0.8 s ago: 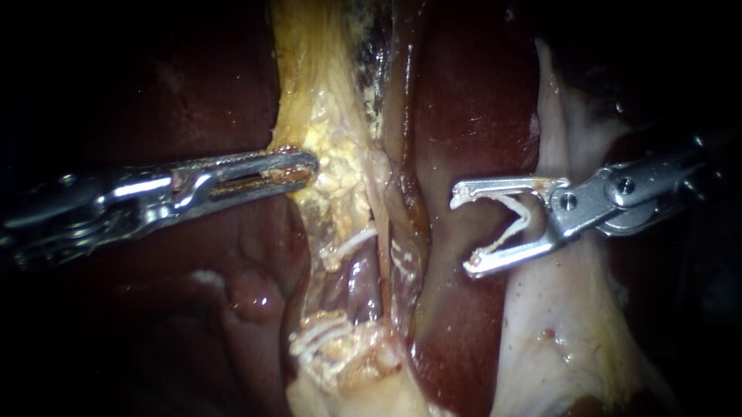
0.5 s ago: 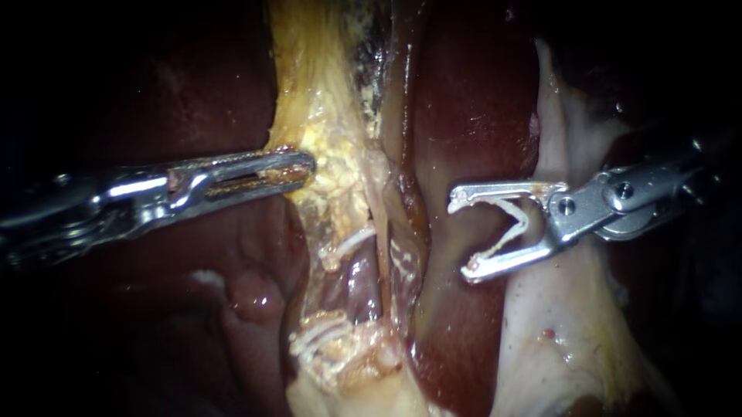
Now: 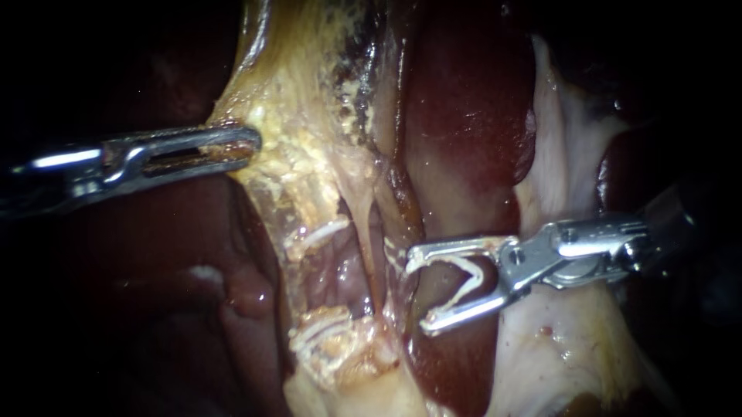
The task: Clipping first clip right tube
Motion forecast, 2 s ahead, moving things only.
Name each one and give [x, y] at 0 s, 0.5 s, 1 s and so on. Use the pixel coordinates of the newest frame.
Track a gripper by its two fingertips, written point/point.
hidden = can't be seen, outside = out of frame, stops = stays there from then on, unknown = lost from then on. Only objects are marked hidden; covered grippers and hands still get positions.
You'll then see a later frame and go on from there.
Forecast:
white surgical clip: [452, 281] [427, 293] [402, 305] [390, 320] [378, 325]
left gripper: [259, 138]/[249, 160] [255, 144]/[246, 167] [252, 150]/[243, 174] stops
right gripper: [409, 254]/[424, 329] [386, 268]/[401, 337] [362, 283]/[378, 346] [348, 306]/[364, 361] [340, 325]/[349, 348]

